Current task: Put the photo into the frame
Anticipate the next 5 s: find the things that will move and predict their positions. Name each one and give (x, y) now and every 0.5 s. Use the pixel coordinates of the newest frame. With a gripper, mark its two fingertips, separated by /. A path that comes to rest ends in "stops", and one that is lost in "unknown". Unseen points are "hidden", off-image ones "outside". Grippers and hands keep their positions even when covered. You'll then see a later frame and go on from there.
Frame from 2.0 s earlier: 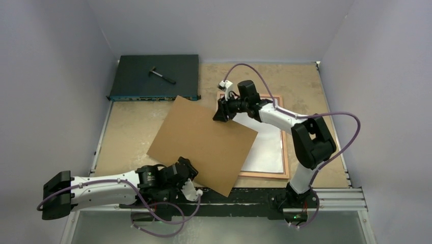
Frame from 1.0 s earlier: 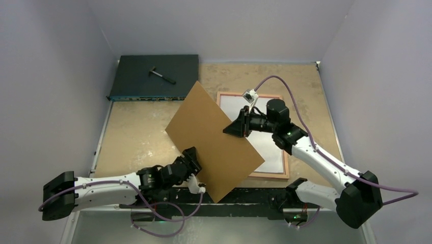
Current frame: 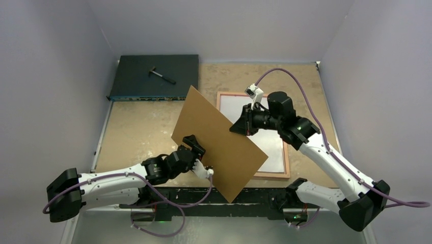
brown backing board: (215, 146) (218, 124) (243, 105) (277, 105) (285, 114) (276, 123) (265, 131) (256, 130) (250, 136) stops
robot's left gripper: (194, 136)/(190, 147) (188, 109)/(190, 128) (174, 90)/(189, 107) (173, 95)/(189, 107) (173, 96)/(188, 107) (172, 98)/(186, 108) (171, 102)/(185, 112) (170, 107)/(183, 117) (167, 108)/(181, 118) (179, 122)/(190, 129) (184, 125)/(194, 132)
robot's right gripper: (230, 129)/(230, 129) (233, 119)/(233, 119) (262, 84)/(262, 84) (290, 78)/(290, 78) (292, 92)/(292, 92) (262, 110)/(262, 110) (240, 125)/(240, 125) (221, 130)/(227, 127) (207, 123)/(227, 121) (273, 111)/(287, 121) (275, 122)/(286, 133)

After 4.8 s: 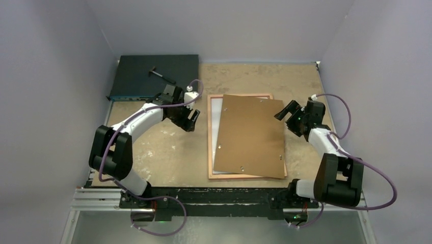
brown backing board: (250, 136) (249, 137) (246, 138) (241, 138) (240, 136) (240, 135) (237, 134) (233, 132) (231, 129) stops
wooden picture frame: (244, 136) (243, 137) (240, 137) (237, 138) (236, 138) (236, 138) (233, 138) (230, 139) stops
white photo sheet: (244, 135) (243, 136) (240, 136) (237, 137) (236, 137) (236, 137) (233, 137) (230, 137) stops
robot's left gripper: (183, 122)/(194, 129) (188, 124)/(197, 130) (194, 121)/(202, 127) (191, 118)/(199, 123) (191, 119)/(197, 123) (191, 121)/(195, 124) stops
robot's right gripper: (276, 116)/(288, 127) (271, 125)/(281, 136) (268, 132)/(276, 143) (259, 134)/(268, 144) (261, 128)/(271, 137) (264, 127)/(271, 133) (262, 125)/(267, 130) (260, 121)/(262, 125) (254, 120)/(256, 123) stops

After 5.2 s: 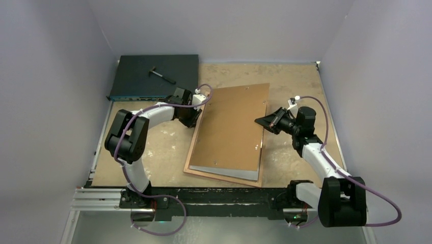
brown backing board: (232, 127) (232, 128) (231, 131) (230, 133) (229, 133) (230, 135) (228, 138) stops
robot's left gripper: (192, 124)/(195, 126) (193, 125)/(195, 127) (193, 125)/(195, 127) (193, 126)/(195, 127) (193, 126)/(195, 128) (193, 129)/(195, 130) (194, 130)/(195, 131) (194, 130)/(195, 131) (184, 111)/(192, 118) (173, 114)/(183, 122) (185, 140)/(189, 143)
robot's right gripper: (255, 120)/(255, 120) (255, 123)/(255, 123) (253, 126)/(253, 126) (253, 127)/(253, 127) (253, 127)/(253, 127) (254, 129)/(254, 129) (250, 127)/(263, 135) (256, 121)/(270, 127) (246, 115)/(260, 120) (218, 125)/(231, 126) (197, 144)/(206, 142)

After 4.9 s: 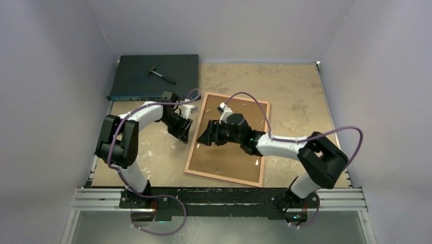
robot's right gripper: (198, 139)/(207, 138) (195, 149)/(204, 148) (193, 148)/(202, 146) (190, 145)/(199, 144) (190, 146)/(198, 144) (188, 146)/(196, 145) (190, 147)/(199, 145) (188, 148)/(195, 146) (187, 151)/(193, 148) (191, 146)/(197, 142) (188, 148)/(195, 144)

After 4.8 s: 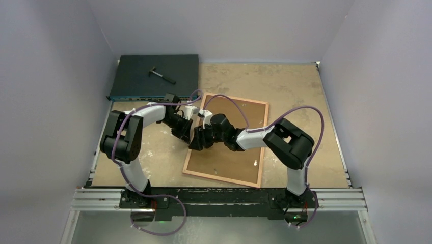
robot's left gripper: (190, 142)/(190, 142) (190, 142)/(190, 142) (190, 142)/(190, 142) (190, 142)/(190, 142) (190, 134)/(192, 135) (195, 128)/(197, 129) stops
robot's right gripper: (189, 147)/(196, 144) (188, 148)/(194, 145) (187, 149)/(192, 146) (188, 149)/(192, 146) (188, 140)/(197, 136) (208, 125)/(218, 124) (203, 121)/(212, 121) (201, 113)/(210, 114) (201, 110)/(209, 111) stops

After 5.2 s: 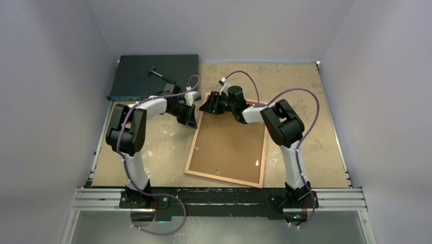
brown backing board: (229, 140) (229, 140) (229, 140) (229, 140) (229, 140) (232, 138) (243, 134) (259, 133) (253, 131) (250, 136) (249, 140)
wooden picture frame: (229, 140) (230, 140) (230, 140) (230, 140) (230, 140) (233, 138) (243, 134) (259, 133) (253, 131) (250, 136) (249, 140)
robot's left gripper: (197, 127)/(198, 128) (197, 127)/(198, 128) (197, 127)/(198, 128) (198, 128)/(198, 128) (191, 131)/(192, 132) (190, 148)/(190, 149) (206, 147)/(206, 148) (236, 157)/(236, 158) (245, 163)/(246, 167) (208, 126)/(213, 135) (189, 132)/(195, 134)
robot's right gripper: (199, 109)/(206, 110) (199, 109)/(205, 110) (199, 110)/(204, 110) (197, 109)/(206, 109) (240, 93)/(255, 99) (259, 109)/(273, 118) (254, 93)/(267, 102) (249, 83)/(261, 91) (229, 87)/(241, 91) (213, 98)/(225, 102) (219, 95)/(232, 97)

